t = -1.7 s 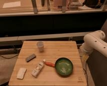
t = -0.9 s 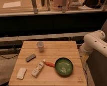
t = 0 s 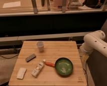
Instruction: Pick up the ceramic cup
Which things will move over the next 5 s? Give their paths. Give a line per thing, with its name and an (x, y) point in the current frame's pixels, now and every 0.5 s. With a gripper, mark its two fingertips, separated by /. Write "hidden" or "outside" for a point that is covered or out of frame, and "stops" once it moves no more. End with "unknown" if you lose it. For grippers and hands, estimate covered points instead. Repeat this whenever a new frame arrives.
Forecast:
robot's right gripper: (83, 62)/(80, 50) (83, 62)/(80, 50) (83, 62)/(80, 50) (83, 62)/(80, 50) (78, 59)/(75, 47) (76, 56)/(72, 45) (70, 54)/(65, 43) (66, 52)/(61, 41) (63, 50)/(56, 40) (59, 48)/(52, 39) (57, 47)/(50, 38)

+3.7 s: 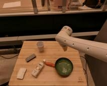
robot's right gripper: (65, 51)/(58, 41) (61, 49)/(54, 39) (58, 48)/(51, 38) (57, 46)/(49, 38) (55, 46)/(47, 37) (53, 45)/(45, 37) (51, 45)/(44, 37) (50, 45)/(43, 37) (49, 45)/(42, 37) (48, 44)/(41, 37) (46, 44)/(39, 37)

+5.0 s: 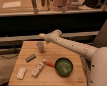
robot's right gripper: (46, 44)/(39, 37) (45, 45)/(38, 37) (44, 45)/(37, 38) (42, 44)/(38, 40) (40, 43)/(39, 42) (40, 43)/(39, 43) (40, 44)/(39, 43) (40, 44)/(39, 44) (41, 46)/(37, 42) (43, 47)/(36, 40) (44, 46)/(37, 39)

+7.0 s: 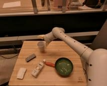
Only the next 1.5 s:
robot's right gripper: (45, 48)/(38, 39) (45, 48)/(37, 40) (45, 48)/(37, 41) (46, 48)/(37, 42)

